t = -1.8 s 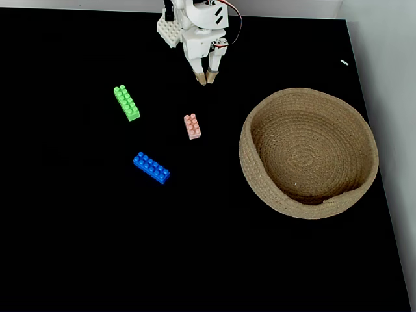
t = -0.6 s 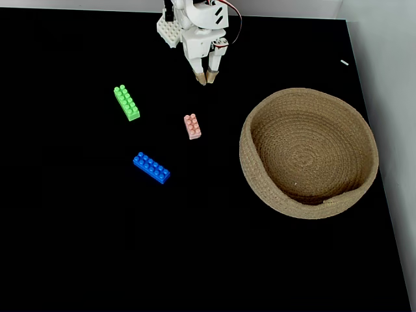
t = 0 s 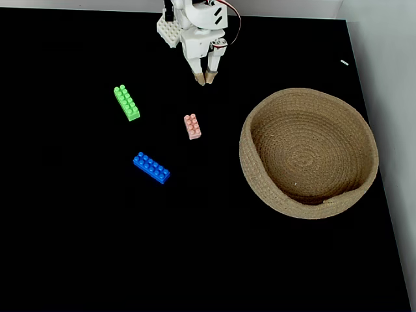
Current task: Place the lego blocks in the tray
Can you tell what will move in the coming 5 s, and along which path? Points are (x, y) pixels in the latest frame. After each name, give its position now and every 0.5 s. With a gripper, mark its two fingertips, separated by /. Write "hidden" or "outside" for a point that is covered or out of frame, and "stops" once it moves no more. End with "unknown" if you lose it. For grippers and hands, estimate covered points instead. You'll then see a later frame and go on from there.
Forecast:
blue lego block: (151, 168) (151, 168) (151, 168) (151, 168) (151, 168) (151, 168) (151, 168) (163, 153) (183, 128) (270, 125) (295, 139)
white robot gripper: (203, 85)/(209, 83) (201, 93)/(206, 92) (199, 105)/(209, 105) (181, 123)/(187, 122) (157, 140)/(146, 150) (150, 146)/(119, 165) (154, 154)/(119, 173) (167, 144)/(142, 161) (185, 118)/(173, 132) (266, 109)/(271, 123) (268, 107)/(283, 125)

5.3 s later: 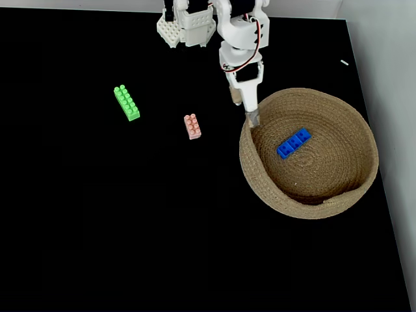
pink lego block: (192, 126) (192, 126) (192, 126) (185, 130) (230, 93) (289, 89) (298, 121) (296, 135) stops
white robot gripper: (238, 105)/(254, 126) (181, 100)/(210, 117) (177, 118)/(212, 127) (180, 122)/(196, 129) (233, 85)/(244, 97) (294, 80)/(304, 92) (288, 99)/(302, 115) (243, 107)/(240, 126) (186, 110)/(152, 129) (161, 102)/(115, 116) (152, 100)/(111, 111)

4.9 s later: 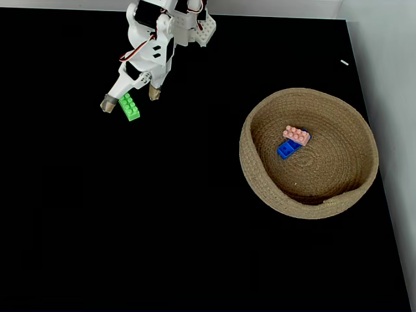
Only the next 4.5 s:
green lego block: (127, 103) (131, 99) (146, 98) (230, 86) (285, 104) (294, 114) (292, 120) stops
white robot gripper: (153, 99)/(106, 111) (147, 103)/(130, 112) (161, 101)/(146, 112) (246, 81)/(239, 98) (296, 93)/(297, 107) (319, 98)/(317, 97) (258, 104)/(257, 103) (209, 94)/(209, 92) (197, 96)/(197, 95) (195, 98)/(196, 97)

